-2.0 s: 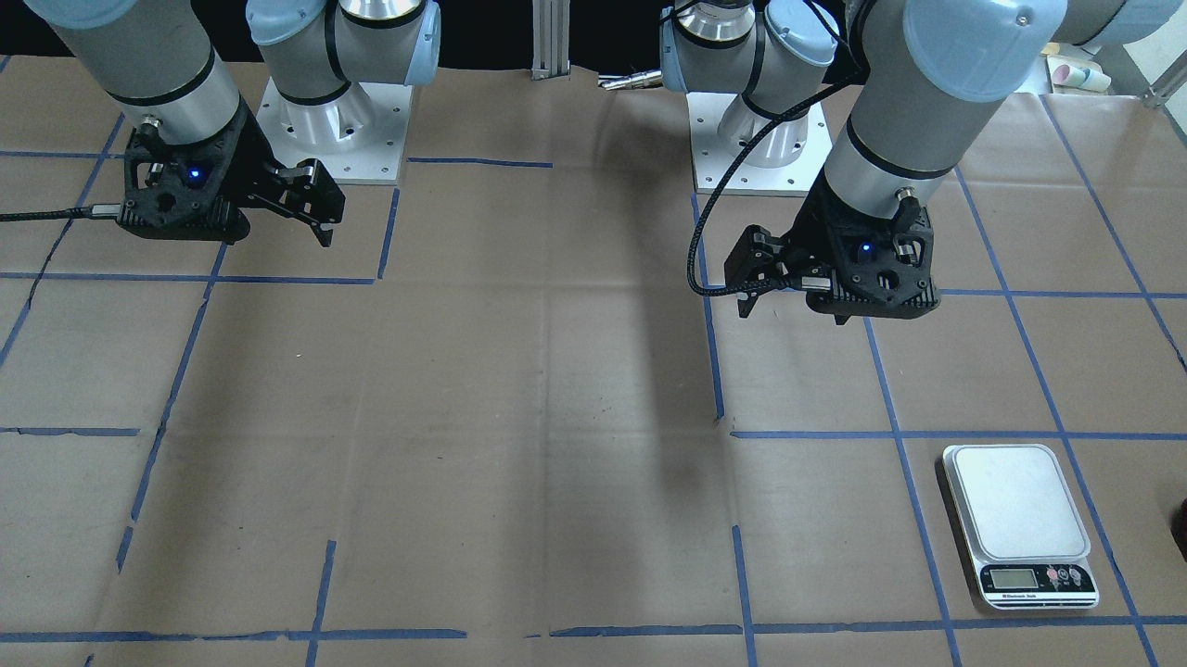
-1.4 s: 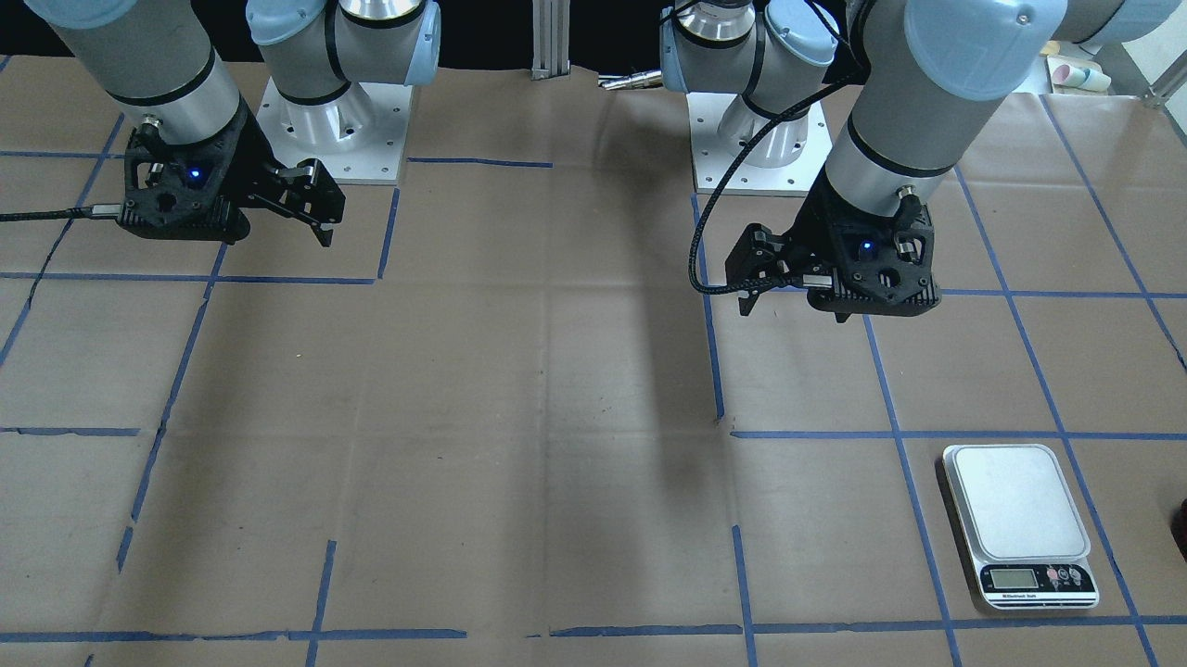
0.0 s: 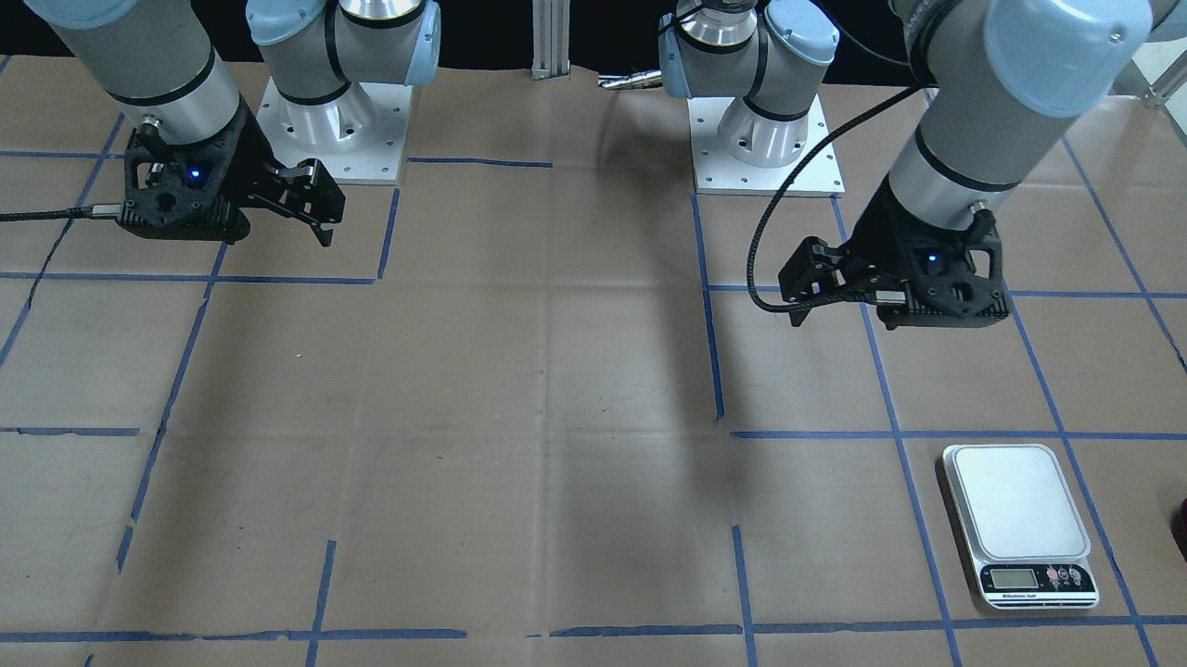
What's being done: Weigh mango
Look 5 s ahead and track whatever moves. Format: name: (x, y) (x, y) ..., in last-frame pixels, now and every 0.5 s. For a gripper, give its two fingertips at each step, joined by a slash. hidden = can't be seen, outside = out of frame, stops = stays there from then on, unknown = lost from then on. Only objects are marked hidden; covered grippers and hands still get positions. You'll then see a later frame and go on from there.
red-yellow mango: (1185, 530) (1185, 530) (1185, 530) (1185, 530) (1185, 530) (1185, 530) (1185, 530) hidden hidden (1126, 532) (1090, 515)
robot's left gripper: (879, 322)/(793, 319) (1003, 346)/(922, 342) (1166, 408)/(1089, 409) outside outside outside outside outside outside (1179, 532)/(1132, 529) (1079, 484)/(1034, 478)

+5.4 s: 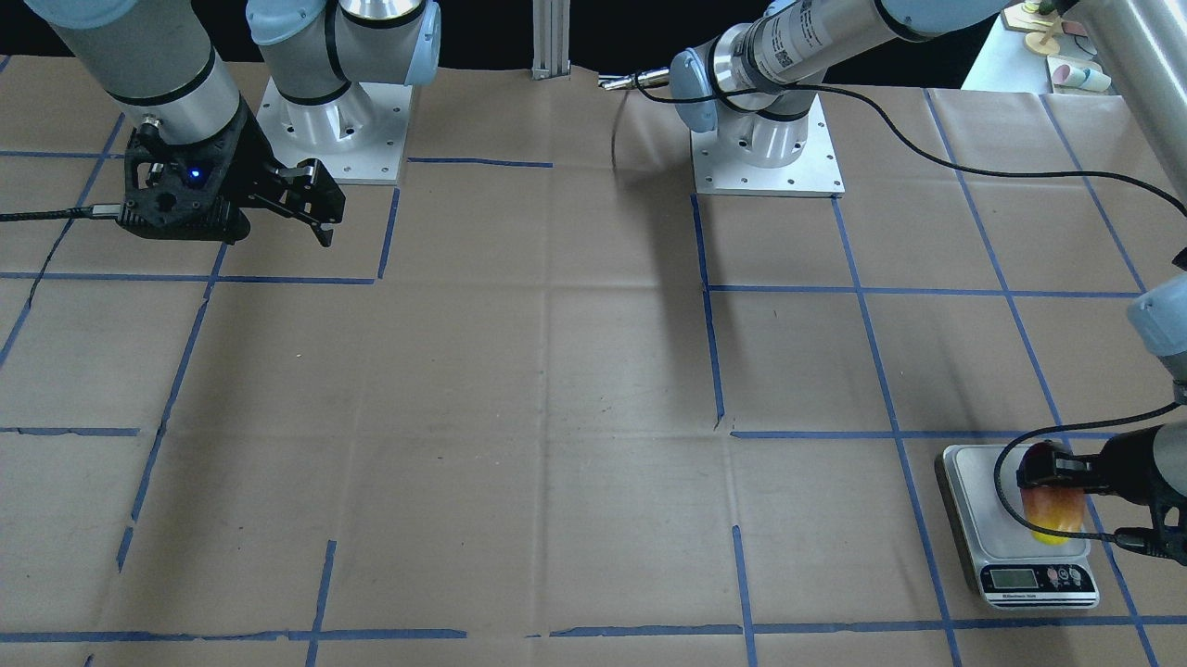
robot's left gripper: (1065, 489)/(1020, 482) (1058, 498)/(1013, 491) (1055, 493)/(1003, 484) (1083, 469)/(1013, 457) (1005, 395)/(922, 395) (847, 325)/(762, 321) (838, 326)/(751, 320) (827, 310)/(744, 304) (835, 306)/(752, 301) stops

